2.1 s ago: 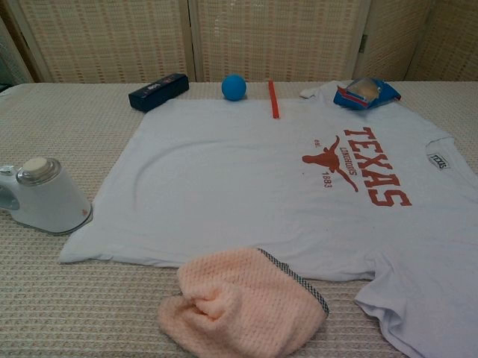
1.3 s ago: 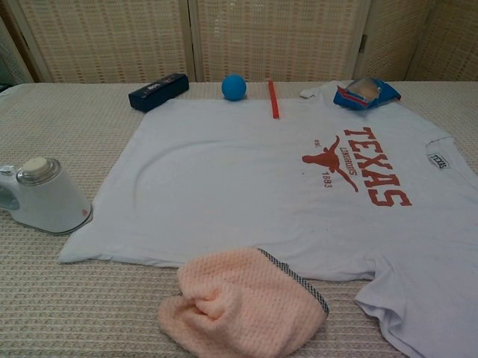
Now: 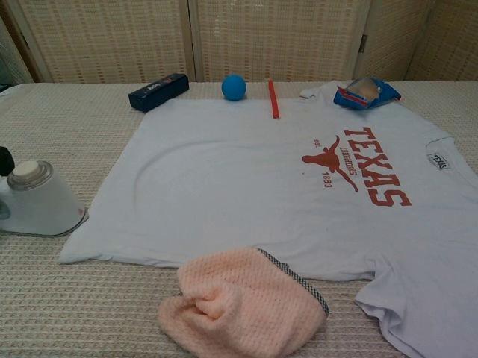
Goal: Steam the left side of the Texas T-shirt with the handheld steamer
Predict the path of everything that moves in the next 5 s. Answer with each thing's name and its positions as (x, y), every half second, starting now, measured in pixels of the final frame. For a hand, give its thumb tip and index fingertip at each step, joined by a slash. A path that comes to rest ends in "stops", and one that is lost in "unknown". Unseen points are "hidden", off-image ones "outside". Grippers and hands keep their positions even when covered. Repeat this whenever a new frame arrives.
white handheld steamer: (31, 198) (22, 209) (24, 208) (34, 196) (75, 140) (162, 150) (205, 173) (190, 170) (165, 155) (174, 147) (211, 166)
left robot hand: (0, 207)/(7, 173) (0, 217)/(4, 179) (0, 216)/(13, 176) (5, 201)/(21, 162) (43, 149)/(60, 109) (138, 148)/(156, 118) (184, 169)/(200, 142) (170, 167)/(180, 141) (145, 153)/(147, 128) (155, 144)/(154, 118) (193, 159)/(193, 134)
right robot hand: outside outside outside outside outside (426, 213)/(477, 186) (421, 232)/(477, 205) (420, 246)/(477, 217) (419, 252)/(477, 222) (422, 251)/(477, 221) (423, 251)/(477, 221)

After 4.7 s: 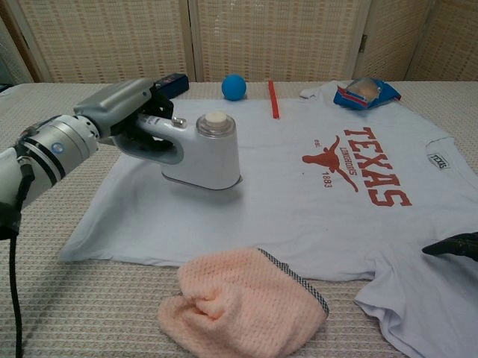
white handheld steamer: (190, 149) (226, 177) (199, 197) (187, 173) (169, 150) (153, 161) (145, 189) (141, 200) (127, 175) (107, 181) (91, 206)
left robot hand: (172, 145)/(170, 119) (207, 169)/(208, 143) (176, 188)/(183, 161) (166, 166)/(170, 137) (151, 144)/(151, 122) (134, 160)/(135, 138) (122, 189)/(128, 164) (115, 194)/(126, 165) (107, 172)/(114, 147) (86, 180)/(94, 156) (65, 201)/(78, 174)

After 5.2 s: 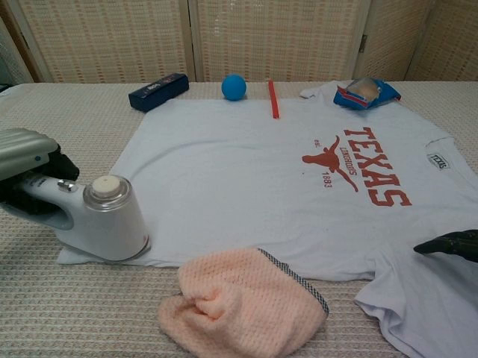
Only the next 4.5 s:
white handheld steamer: (87, 216) (60, 153) (46, 134) (43, 145) (36, 151) (38, 152) (39, 149) (39, 140) (40, 153) (40, 153)
left robot hand: (58, 209)/(74, 181) (35, 154)/(38, 130) (26, 138)/(22, 116) (20, 148)/(17, 124) (13, 156)/(5, 129) (15, 160)/(10, 134) (18, 152)/(15, 123) (18, 132)/(25, 78) (12, 164)/(22, 100) outside
right robot hand: (414, 249)/(477, 219) (445, 199)/(477, 175) (457, 180)/(477, 158) (459, 177)/(477, 155) (458, 175)/(477, 153) (459, 175)/(477, 152) (460, 173)/(477, 151) (463, 171)/(477, 149) (466, 169)/(477, 148) outside

